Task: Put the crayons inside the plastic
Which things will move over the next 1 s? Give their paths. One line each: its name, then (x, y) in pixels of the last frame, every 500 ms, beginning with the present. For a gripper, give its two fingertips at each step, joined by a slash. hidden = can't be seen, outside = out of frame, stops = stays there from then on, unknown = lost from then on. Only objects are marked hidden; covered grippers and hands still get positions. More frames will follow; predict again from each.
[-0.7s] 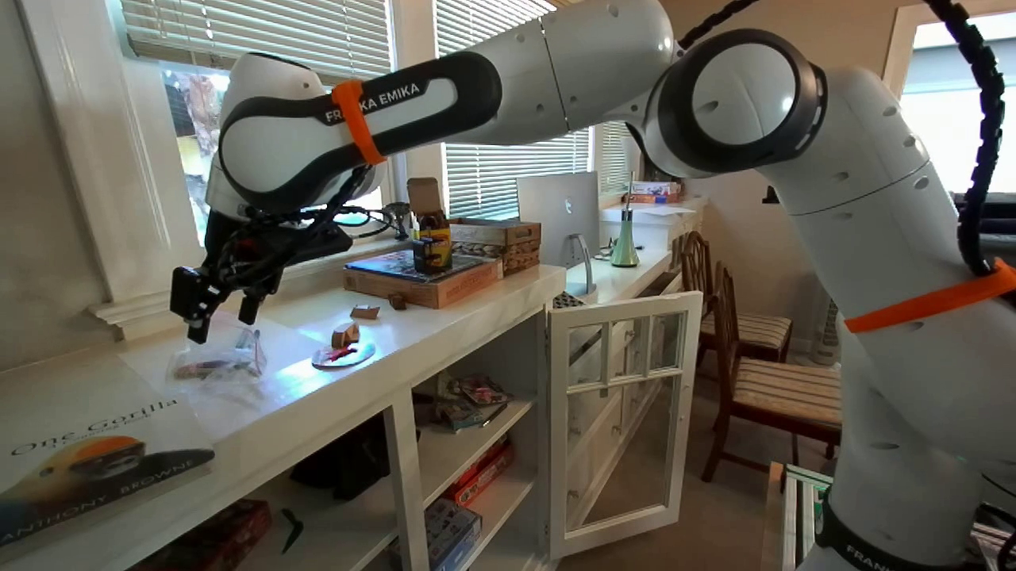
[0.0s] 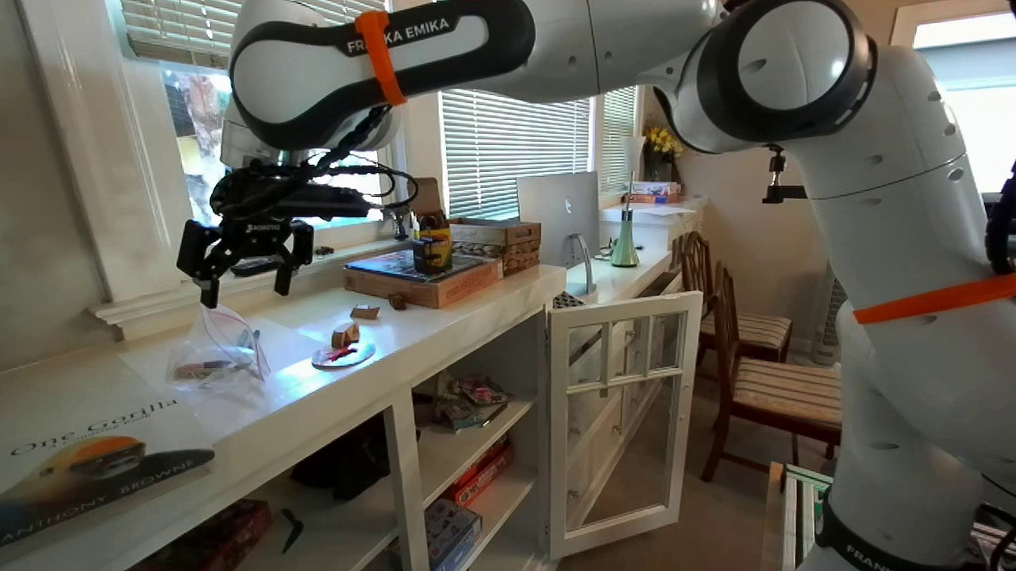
gripper: (280, 292)/(214, 305) (301, 284)/(236, 295) (327, 282)/(270, 295)

